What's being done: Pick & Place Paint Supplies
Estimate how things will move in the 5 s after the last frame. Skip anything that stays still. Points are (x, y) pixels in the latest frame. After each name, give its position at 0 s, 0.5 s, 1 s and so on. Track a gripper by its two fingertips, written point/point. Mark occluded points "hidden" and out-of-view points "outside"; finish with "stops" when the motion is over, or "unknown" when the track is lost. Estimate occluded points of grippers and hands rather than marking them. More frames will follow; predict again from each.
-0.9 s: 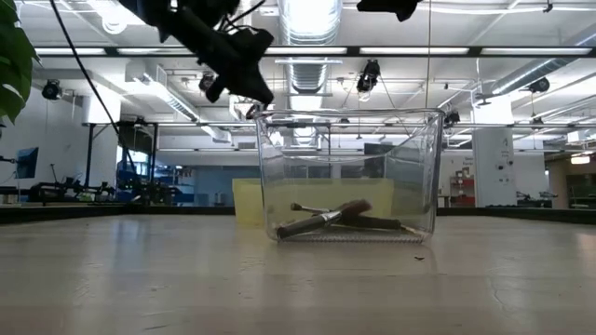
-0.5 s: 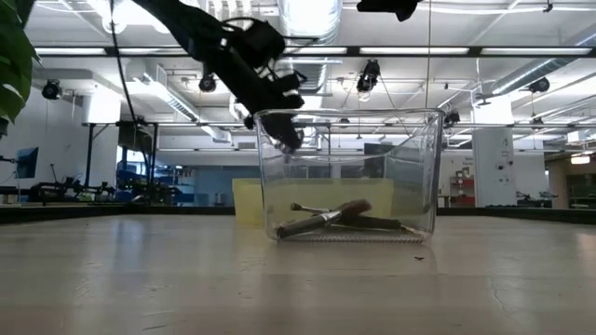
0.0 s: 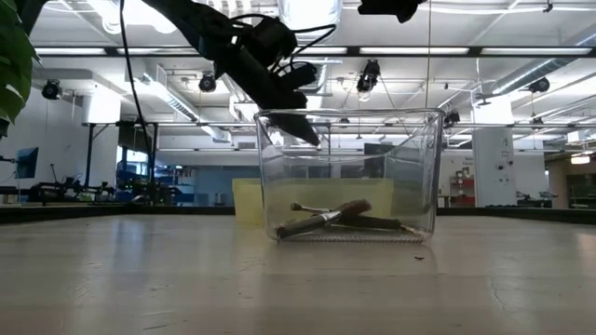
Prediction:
robot's left gripper: (315, 141)/(318, 142) (291, 82)/(293, 80) (233, 38)/(230, 23) (207, 93)/(199, 80) (179, 111)/(164, 100) (166, 112)/(152, 99) (167, 120)/(159, 108) stops
robot's right gripper: (363, 1)/(360, 11) (364, 4)/(362, 14) (367, 18)/(365, 28) (373, 5)/(370, 20) outside outside outside (470, 9)/(460, 23) (473, 51)/(463, 61) (473, 62)/(463, 72) (473, 65)/(462, 74)

